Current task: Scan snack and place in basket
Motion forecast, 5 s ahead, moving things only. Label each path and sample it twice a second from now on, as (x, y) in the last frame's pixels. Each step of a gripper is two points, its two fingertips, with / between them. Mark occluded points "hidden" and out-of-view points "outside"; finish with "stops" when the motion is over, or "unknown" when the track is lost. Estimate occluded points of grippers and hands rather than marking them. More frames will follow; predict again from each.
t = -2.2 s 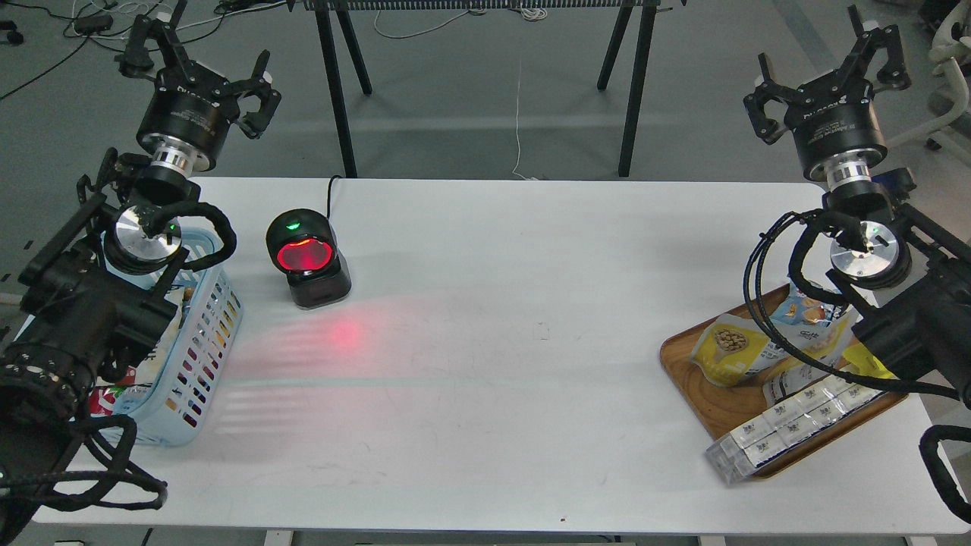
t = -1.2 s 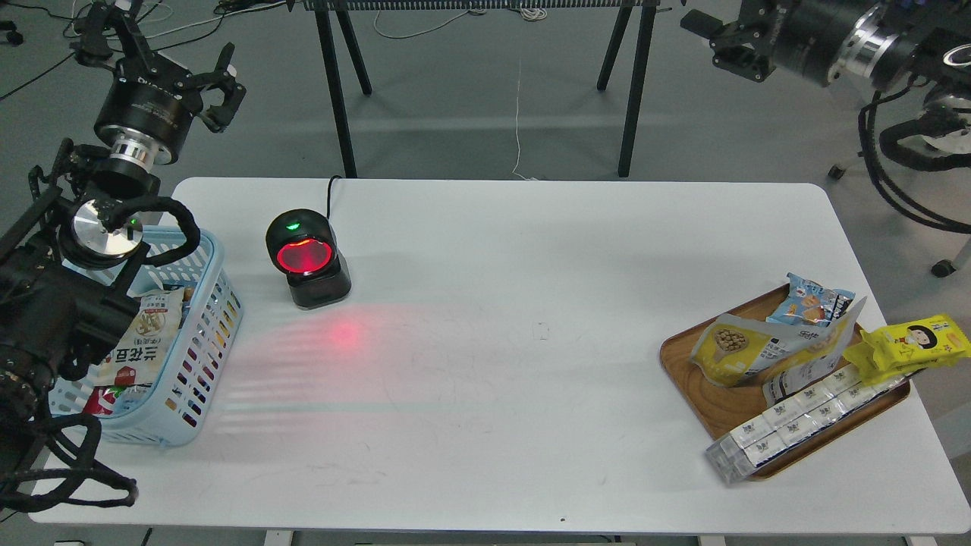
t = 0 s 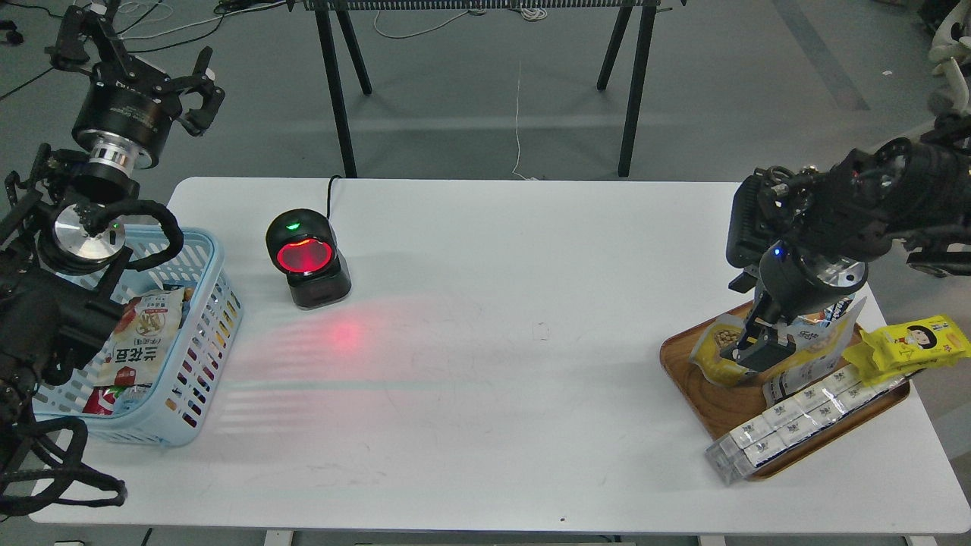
yellow and white snack pouch: (750, 349) (749, 348) (746, 340) (716, 315) (635, 290) (528, 323) (506, 323) (535, 334) (557, 341) stops
robot's left gripper: (143, 20)/(220, 68) (134, 37)/(210, 83) (133, 37)/(209, 83) (133, 37)/(209, 83) (132, 37)/(209, 82) (127, 50)/(202, 94) (125, 57)/(199, 100) (127, 61)/(201, 104) (126, 69)/(199, 111) (119, 55)/(194, 100) outside/(256, 40)
robot's right gripper: (732, 358)/(742, 301) (765, 351)/(767, 327) (772, 333)/(772, 333) (765, 307)/(765, 307) (667, 277)/(667, 276) (562, 303)/(562, 302) (539, 305)/(540, 304) (537, 314)/(537, 311) (535, 321)/(536, 308) (485, 292)/(500, 230) (565, 91)/(611, 76)

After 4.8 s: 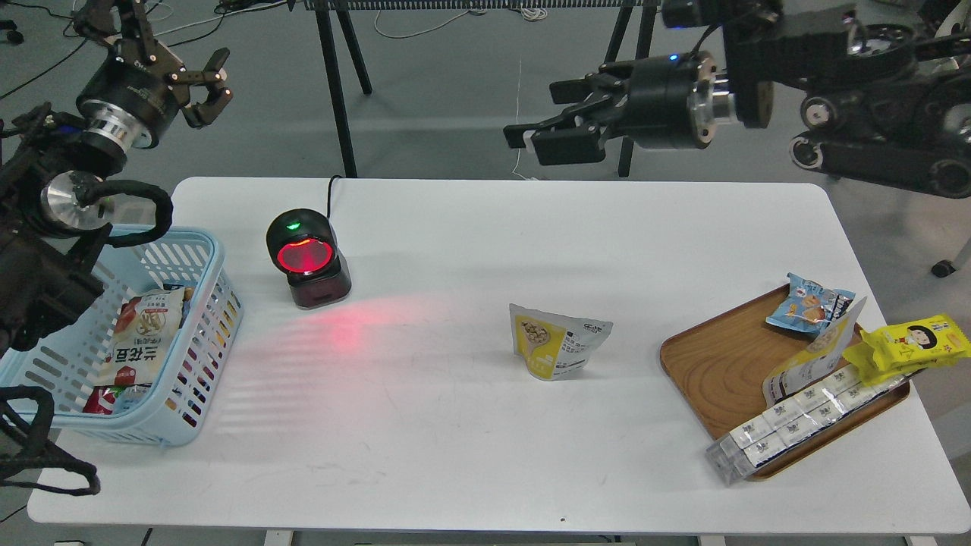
yellow and white snack pouch: (557, 341) (557, 341) (557, 341) (557, 341) (557, 341) (557, 341) (559, 342) (560, 344) (563, 341) (432, 328) (355, 295)
robot's left gripper: (170, 13)/(231, 74) outside outside (663, 208)/(636, 147) (587, 346)/(585, 291) (560, 335)/(557, 297) (556, 341)/(553, 306) (551, 329)/(550, 323) (552, 319)/(552, 319) (439, 310)/(439, 310) (325, 264)/(325, 264)
robot's right gripper: (508, 163)/(548, 122) (703, 29)/(731, 62) (866, 72)/(827, 142) (947, 157)/(872, 203) (927, 211)/(852, 243) (954, 165)/(869, 193) (927, 117)/(842, 145) (910, 116)/(827, 145) (918, 118)/(834, 147) (935, 117)/(850, 146) (934, 110)/(848, 139)

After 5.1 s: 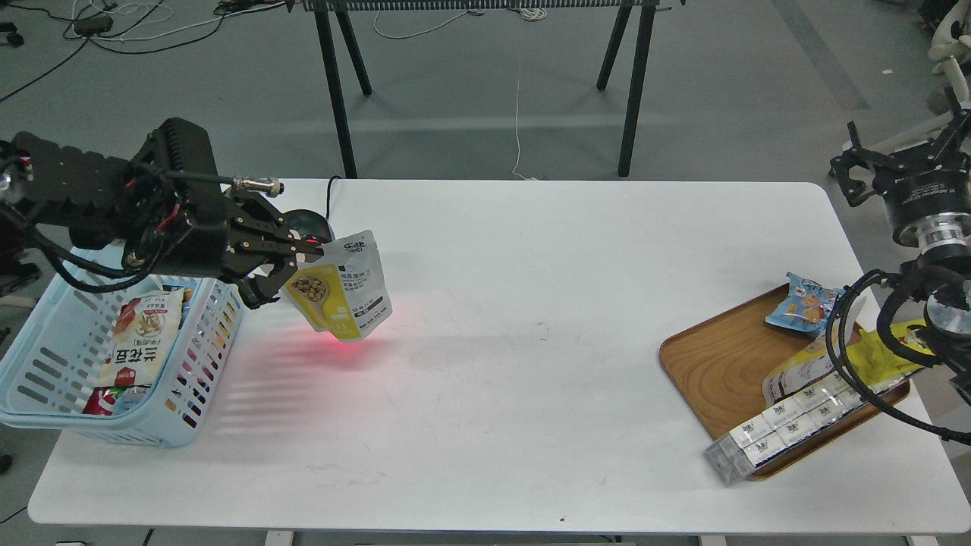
yellow and white snack pouch: (340, 287) (323, 291) (323, 294) (339, 295) (359, 283) (354, 270) (333, 268) (300, 260) (179, 189) (53, 220) (73, 274)
robot's left gripper: (316, 259)/(316, 259) (296, 262)/(296, 262) (295, 271)/(295, 271) (319, 276)/(319, 276) (338, 249)/(338, 249) (328, 244)/(328, 244) (306, 246)/(306, 246) (278, 234)/(278, 234) (106, 143)/(106, 143) outside outside
robot's right gripper: (934, 110)/(848, 138) (934, 108)/(848, 137) (930, 109)/(845, 138) (929, 110)/(844, 138) (930, 110)/(845, 138) (931, 106)/(845, 135) (933, 100)/(847, 129) (931, 99)/(845, 129) (927, 94)/(841, 123) stops

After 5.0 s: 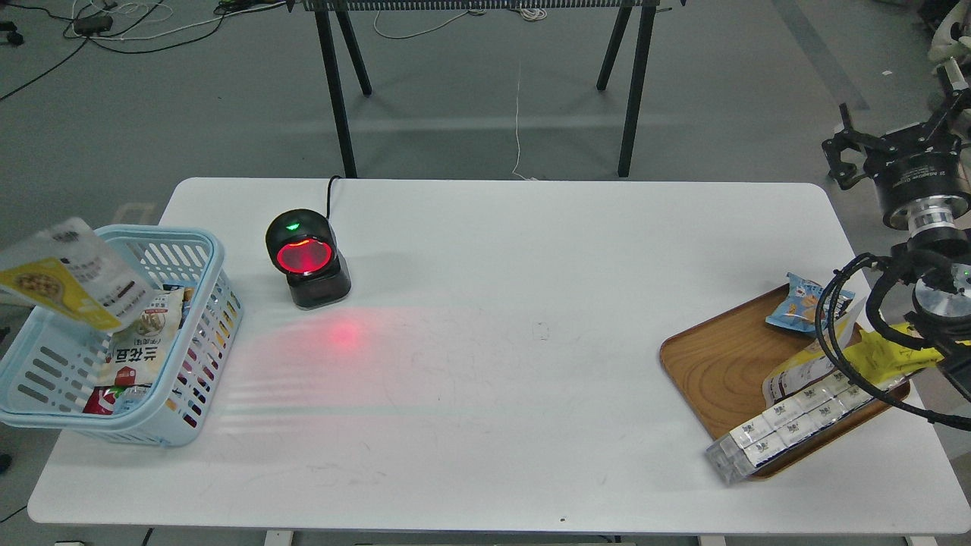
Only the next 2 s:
yellow and white snack pouch: (74, 276) (119, 311) (127, 315) stops
robot's left gripper: outside (78, 196)/(48, 168) outside outside outside/(252, 25)
robot's right gripper: (926, 91)/(840, 121) (927, 84)/(840, 115) (935, 42)/(844, 78) (915, 13)/(823, 45) (885, 37)/(802, 68)

